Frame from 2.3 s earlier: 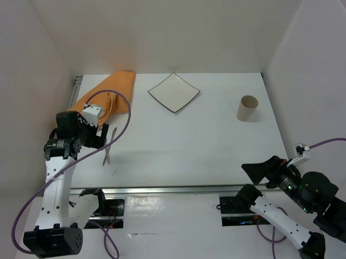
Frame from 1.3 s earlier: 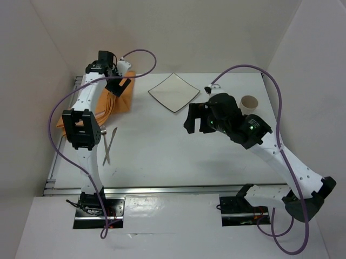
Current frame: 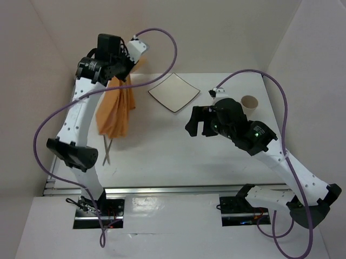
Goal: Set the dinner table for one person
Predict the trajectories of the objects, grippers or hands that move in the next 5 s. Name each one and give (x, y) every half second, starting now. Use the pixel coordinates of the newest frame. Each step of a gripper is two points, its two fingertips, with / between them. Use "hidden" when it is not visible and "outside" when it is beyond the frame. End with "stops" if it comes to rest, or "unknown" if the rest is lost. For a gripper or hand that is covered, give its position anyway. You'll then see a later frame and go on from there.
orange cloth placemat: (115, 105) (142, 131) (158, 161) (160, 166) (163, 162) (175, 156) (174, 153) (174, 150) (174, 148) (174, 145) (174, 145)
robot's left gripper: (127, 71)/(127, 71) (136, 102)/(136, 102) (147, 120)/(147, 120) (133, 125)/(133, 125) (131, 128)/(131, 128) (135, 128)/(135, 128) (134, 125)/(135, 125) (122, 116)/(135, 120) (129, 140)/(139, 147) (129, 135)/(140, 142) (133, 115)/(145, 122)
robot's right gripper: (186, 126)/(205, 124) (209, 121)/(228, 126) (195, 142)/(213, 144) (199, 151)/(215, 156) (203, 150)/(203, 150) (213, 126)/(213, 126) (212, 124)/(212, 124) (206, 115)/(219, 118) (209, 143)/(209, 143) (208, 136)/(208, 136) (194, 117)/(203, 120)

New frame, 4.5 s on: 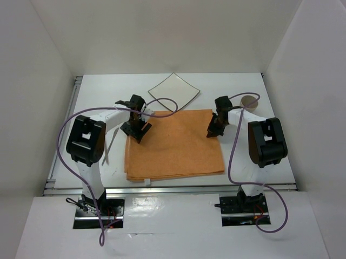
robot's left gripper: (129, 135)/(140, 142) (133, 113)/(145, 120) (114, 111)/(128, 116) (104, 113)/(118, 116) (105, 114)/(119, 117) (106, 114)/(119, 116) (105, 114)/(119, 117) (106, 115)/(119, 117) (106, 115)/(120, 118) (109, 118)/(122, 120) (110, 122)/(123, 124)
robot's right gripper: (208, 136)/(208, 136) (193, 114)/(202, 118) (181, 109)/(188, 116) (185, 102)/(190, 108) (182, 100)/(186, 106) (182, 102)/(182, 102) (182, 97)/(184, 102) (174, 100)/(177, 107) (171, 103)/(172, 106) (173, 104)/(173, 104) (176, 106)/(176, 107)

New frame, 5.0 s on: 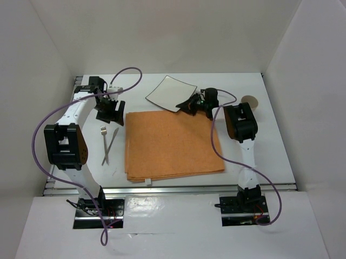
square white plate: (171, 94) (170, 98) (168, 110) (168, 131) (169, 144) stops
robot's left gripper: (110, 123)/(123, 125) (111, 125)/(123, 127) (107, 121)/(120, 124) (107, 123)/(120, 126) (107, 123)/(120, 125) (106, 124)/(119, 127) (104, 123)/(118, 126) stops
robot's right gripper: (176, 106)/(176, 107) (176, 102)/(176, 103) (182, 121)/(182, 122) (185, 148)/(185, 149) (184, 153)/(185, 154) (186, 152)/(188, 154) (188, 154)/(189, 155) (188, 155)/(189, 155) (187, 154)/(192, 159) (201, 154)/(201, 154) (195, 159)/(195, 159)

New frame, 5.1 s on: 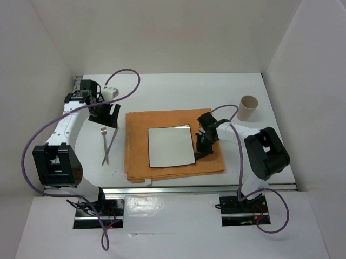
silver fork: (105, 144) (105, 144) (105, 144) (105, 144) (105, 144) (103, 144) (98, 127) (120, 139) (133, 147) (137, 148) (137, 148)
robot's left gripper: (103, 123)/(117, 127) (104, 123)/(117, 127) (99, 129)/(113, 134) (95, 134)/(107, 138) (99, 140)/(109, 140) (103, 142)/(106, 142) (102, 132)/(102, 132) (123, 127)/(123, 127) (134, 144)/(134, 144) (138, 146)/(138, 146) (138, 146)/(138, 146)
robot's right gripper: (195, 159)/(195, 159) (197, 158)/(197, 158) (206, 106)/(217, 109) (200, 121)/(211, 123) (201, 122)/(211, 124) (201, 122)/(212, 124) (196, 124)/(206, 125) (191, 125)/(201, 125) (194, 126)/(204, 126) stops

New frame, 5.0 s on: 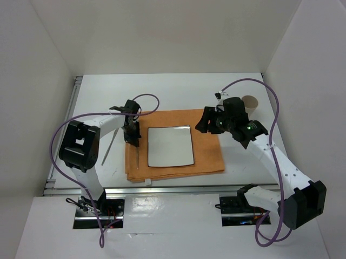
silver knife: (110, 146) (110, 146) (110, 146) (110, 146) (109, 147) (114, 126) (127, 102) (136, 104) (146, 106) (164, 115) (197, 138)
robot's left gripper: (138, 146)/(138, 146) (133, 146)/(143, 144) (108, 122)/(121, 123) (102, 144)/(114, 147) (108, 147)/(108, 147) (114, 136)/(114, 136) (134, 105)/(134, 105) (148, 108)/(148, 108) (148, 107)/(148, 107) (133, 102)/(136, 102) (112, 113)/(115, 113)
robot's right gripper: (196, 127)/(206, 127) (197, 127)/(207, 128) (197, 128)/(207, 128) (197, 129)/(207, 129) (198, 129)/(207, 129) (192, 131)/(201, 131) (159, 126)/(165, 123) (143, 120)/(148, 117) (145, 120)/(145, 120) (170, 124)/(172, 124) (208, 157)/(209, 156)

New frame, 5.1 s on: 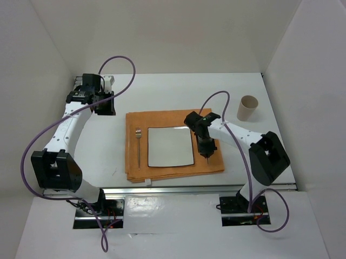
beige cup: (248, 108) (248, 108) (248, 108) (248, 108) (248, 108) (248, 108) (248, 108) (247, 107) (234, 98) (207, 103) (195, 111)
robot's right gripper: (207, 156)/(208, 156) (206, 160)/(207, 160) (205, 159)/(210, 159) (203, 152)/(205, 152) (202, 152)/(205, 152) (219, 104)/(233, 108) (255, 98)/(266, 105) (254, 105)/(261, 109) (254, 101)/(254, 101) (211, 101)/(211, 101) (204, 106)/(204, 106)

